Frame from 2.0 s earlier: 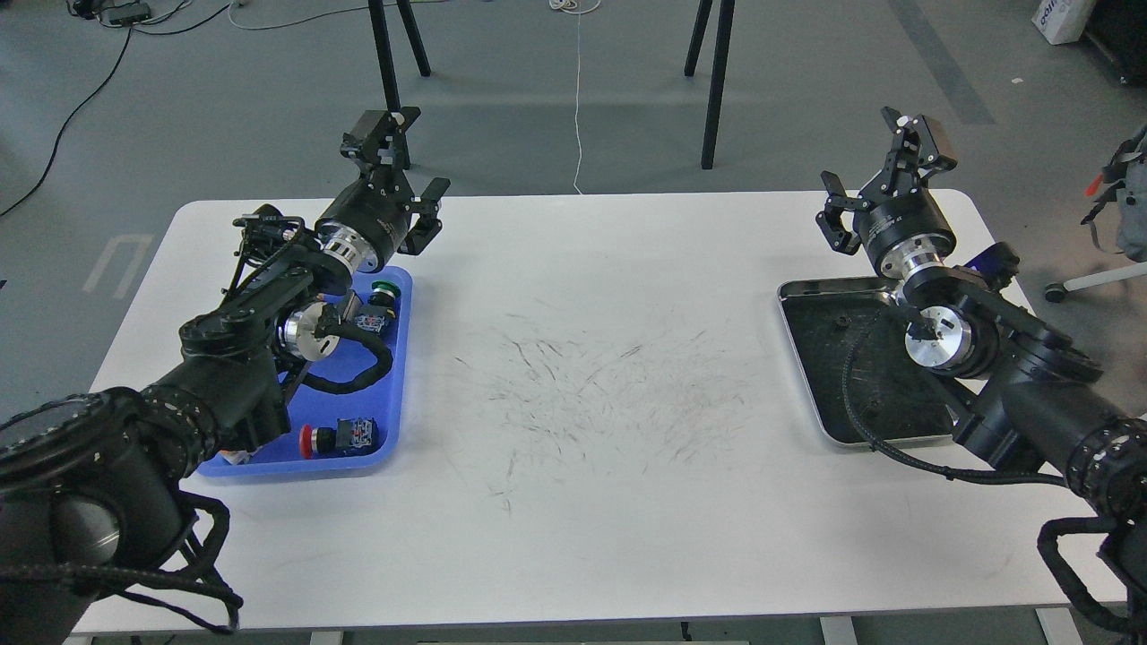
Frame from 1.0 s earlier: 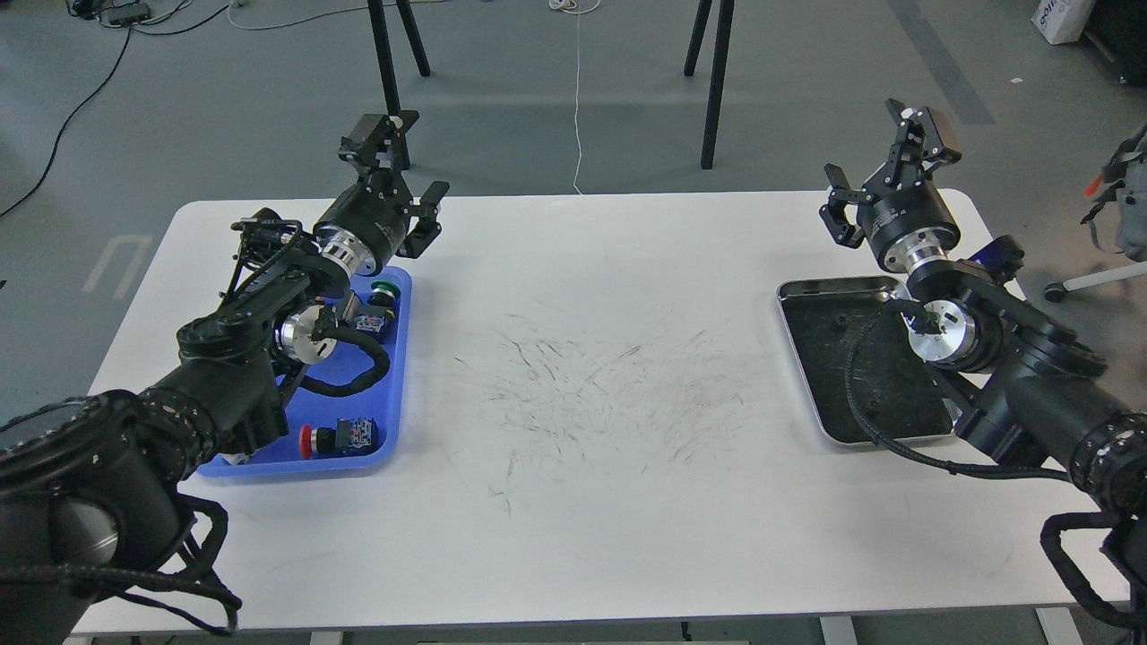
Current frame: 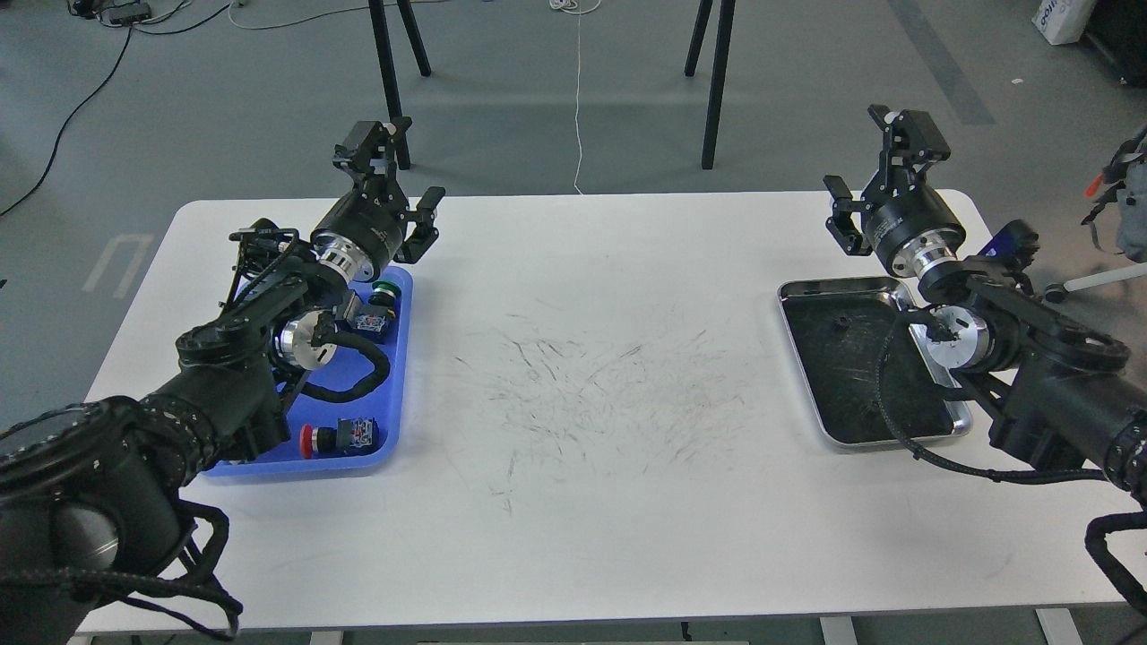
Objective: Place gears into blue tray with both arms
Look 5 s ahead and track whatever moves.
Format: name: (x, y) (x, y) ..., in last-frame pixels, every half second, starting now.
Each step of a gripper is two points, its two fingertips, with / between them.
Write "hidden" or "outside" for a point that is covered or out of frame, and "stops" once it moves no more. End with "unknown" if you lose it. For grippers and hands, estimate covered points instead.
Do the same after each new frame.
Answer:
robot's left gripper: (403, 125)/(434, 188) (407, 126)/(438, 189) (408, 131)/(438, 193) (411, 141)/(441, 203) (417, 151)/(446, 213) stops
robot's right gripper: (871, 111)/(829, 175) (844, 134)/(832, 197) (816, 147)/(823, 204) (784, 181)/(817, 222) (770, 215)/(816, 238) (777, 253)/(831, 258) (799, 292)/(857, 282) (815, 326)/(872, 305) (829, 331)/(885, 309) (833, 326)/(871, 311) (836, 329)/(867, 316)

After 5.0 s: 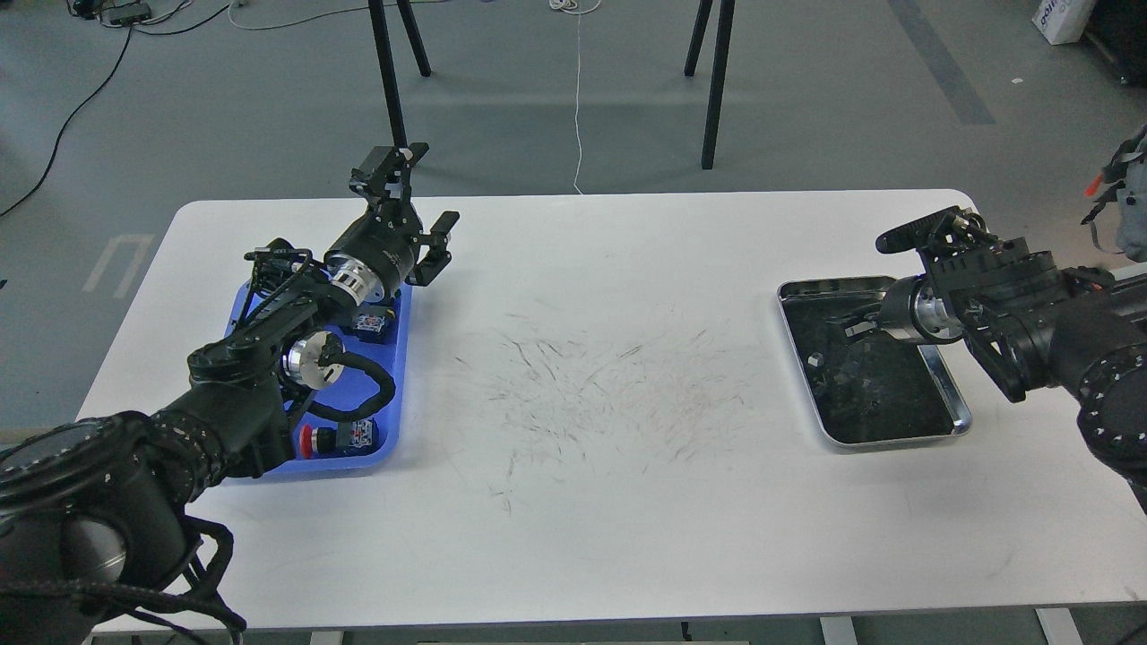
small black gear: (842, 322) (842, 322) (842, 322) (840, 320) (845, 308) (841, 267) (761, 258) (636, 293) (559, 352) (532, 395) (516, 403)
robot's right gripper: (836, 328)/(868, 316) (839, 324)/(864, 315) (844, 324)/(859, 318) (839, 326)/(850, 323) (842, 319)/(852, 317) (843, 273)/(853, 274) (762, 257)/(772, 261) (631, 294)/(640, 297) (549, 357)/(559, 357) (539, 402)/(548, 396) (506, 402)/(513, 394)

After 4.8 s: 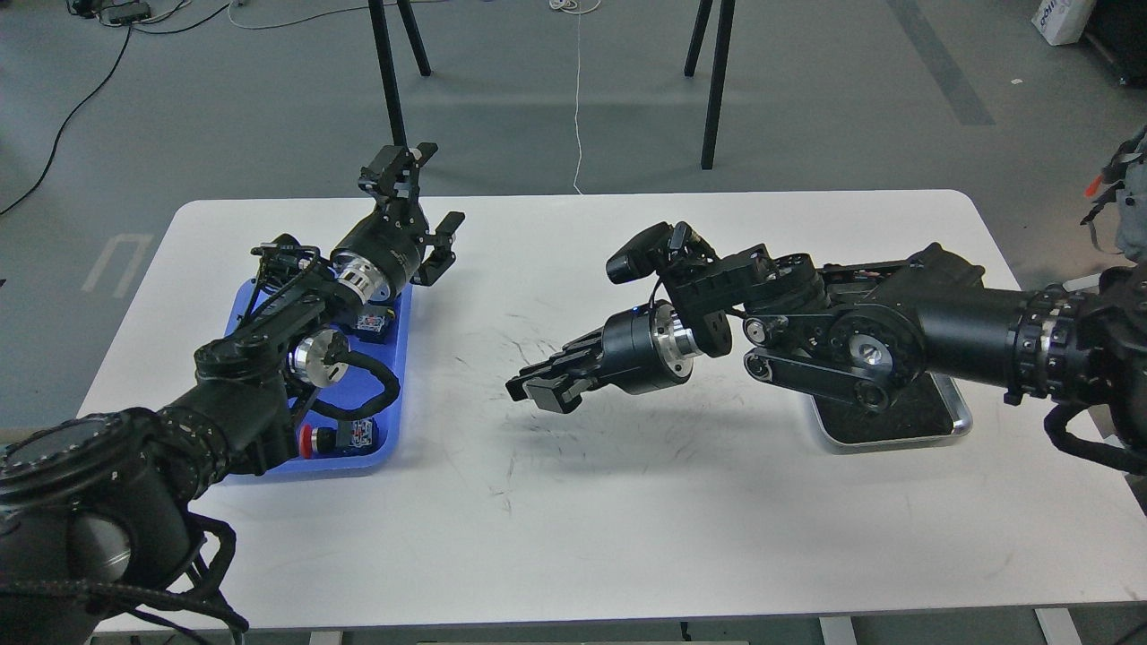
small black gear: (516, 389) (516, 435) (554, 414) (535, 428) (523, 437) (524, 430) (528, 417) stops
robot's left gripper: (428, 150)/(454, 212) (428, 150)/(454, 213) (429, 143)/(454, 206) (430, 141)/(455, 204) (437, 138)/(462, 201) (441, 132)/(466, 195) (445, 136)/(468, 200) (449, 142)/(470, 205) (462, 146)/(481, 210) (477, 161)/(489, 224) (566, 224)/(545, 274)
robot's right gripper: (515, 395)/(523, 387) (517, 443)/(524, 433) (558, 414)/(564, 406) (519, 440)/(525, 432) (524, 442)/(530, 434) (516, 434)/(531, 418) (510, 430)/(540, 405) (508, 306)/(556, 302) (561, 169)/(593, 206) (727, 40)/(724, 105) outside/(810, 71)

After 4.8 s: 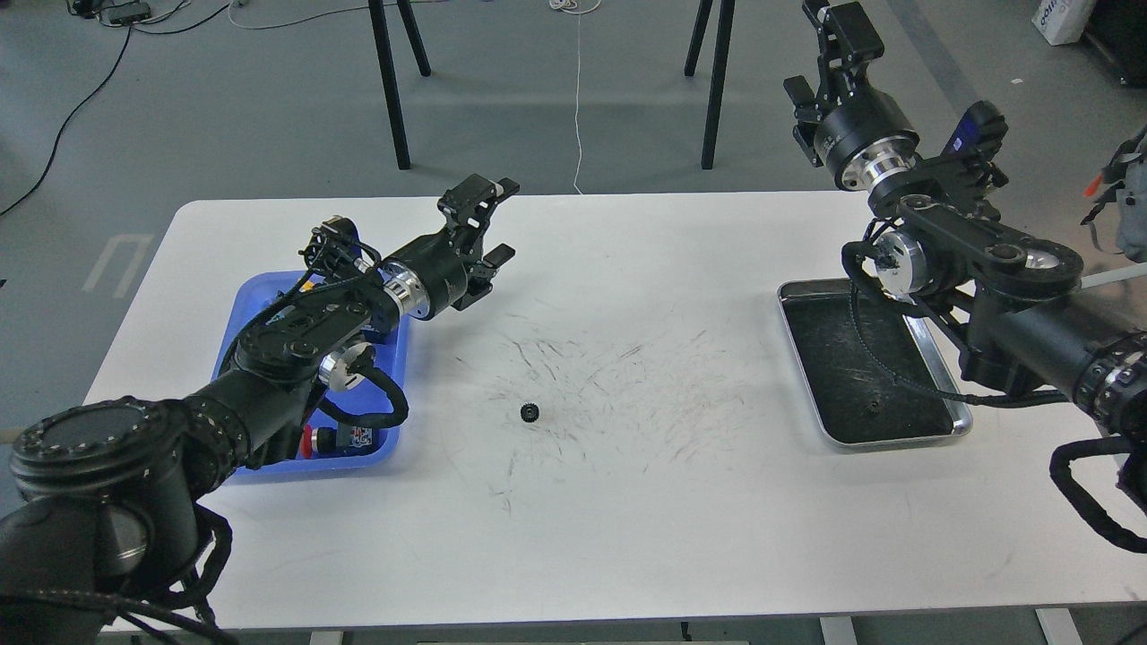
small black gear: (529, 412) (529, 412) (529, 412) (529, 412) (529, 412) (529, 412) (529, 412) (528, 411) (528, 403) (539, 374) (538, 326)
robot's left gripper: (513, 190)/(508, 248) (611, 294)/(568, 312) (591, 359)/(543, 337) (568, 406)/(532, 358) (552, 418)/(525, 365) (532, 418)/(512, 373) (532, 422)/(522, 393) (524, 424)/(518, 408) (526, 412)/(523, 403) (547, 375)/(542, 366) (544, 333)/(537, 325)
robot's right gripper: (811, 4)/(791, 76) outside/(821, 60) (833, 18)/(810, 90) (838, 14)/(814, 86) (840, 15)/(817, 87) (836, 16)/(815, 88) (835, 17)/(814, 89) (832, 43)/(812, 112) (829, 65)/(810, 132) (818, 82)/(804, 147) (817, 98)/(801, 162)

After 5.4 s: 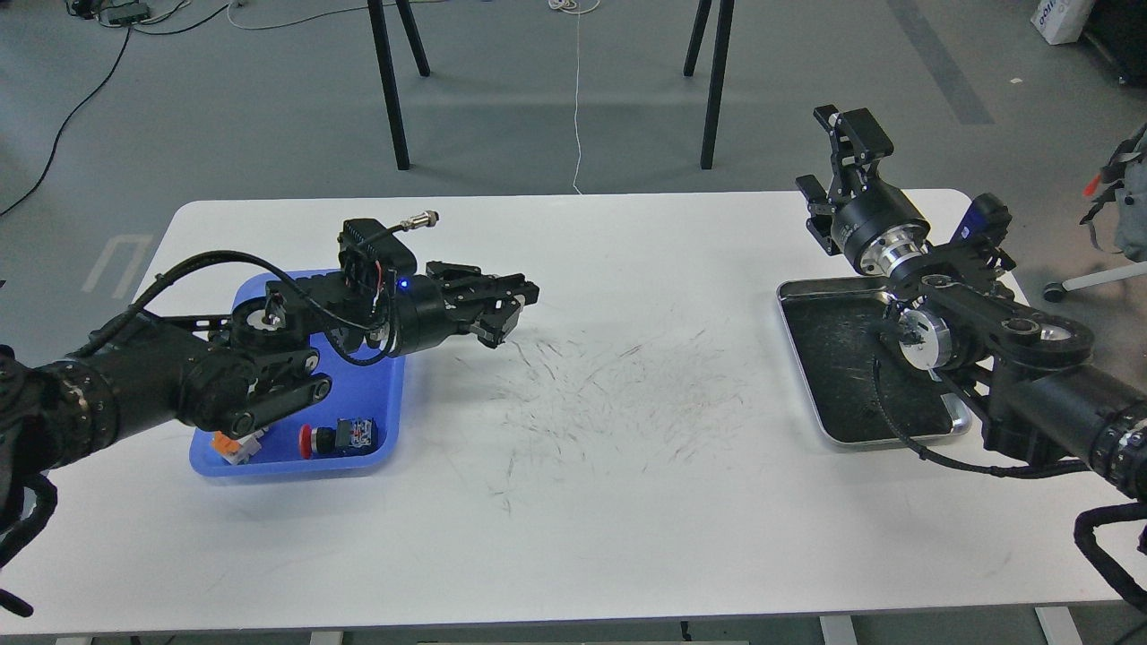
small black gear: (529, 292) (481, 240) (395, 237) (327, 309) (289, 344) (276, 361) (277, 364) (274, 370) stops
robot's left gripper: (532, 289)/(525, 282) (480, 237)/(472, 231) (394, 241)/(384, 235) (330, 313)/(320, 306) (284, 351)/(274, 342) (278, 363)/(269, 353) (280, 367)/(270, 356) (282, 383)/(270, 371) (280, 377)/(263, 360) (296, 304)/(267, 284) (363, 163)/(325, 167)

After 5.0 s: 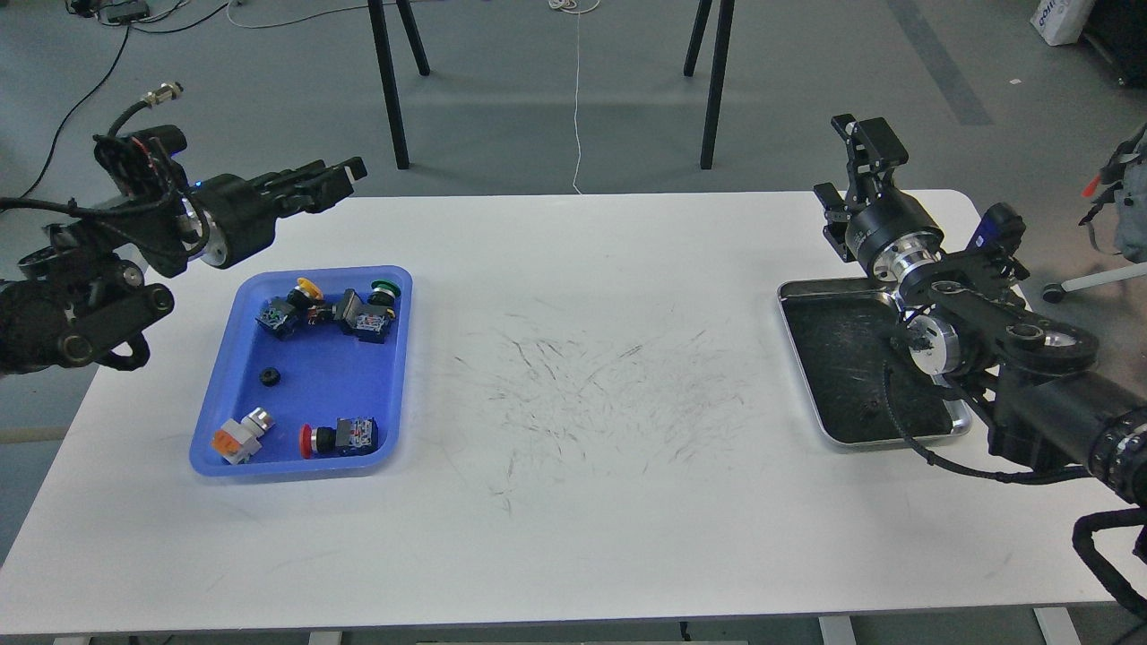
small black gear: (873, 407) (873, 407) (873, 407) (873, 407) (873, 407) (873, 407) (873, 407) (873, 407) (873, 407) (875, 401) (859, 387)
robot's left gripper: (367, 160)/(328, 165) (438, 80)/(429, 139) (493, 135)/(499, 197) (491, 164)/(495, 224) (487, 171)/(490, 229) (491, 188)/(491, 245) (499, 197)/(498, 254) (500, 206)/(498, 262) stops
robot's right gripper: (836, 121)/(819, 183) (836, 125)/(819, 188) (812, 143)/(801, 204) (754, 228)/(779, 269) (778, 313)/(825, 313) (843, 359)/(890, 324) (901, 410)/(941, 360) (872, 416)/(910, 373) (878, 410)/(903, 384) (879, 405)/(896, 388) (865, 391)/(872, 384)

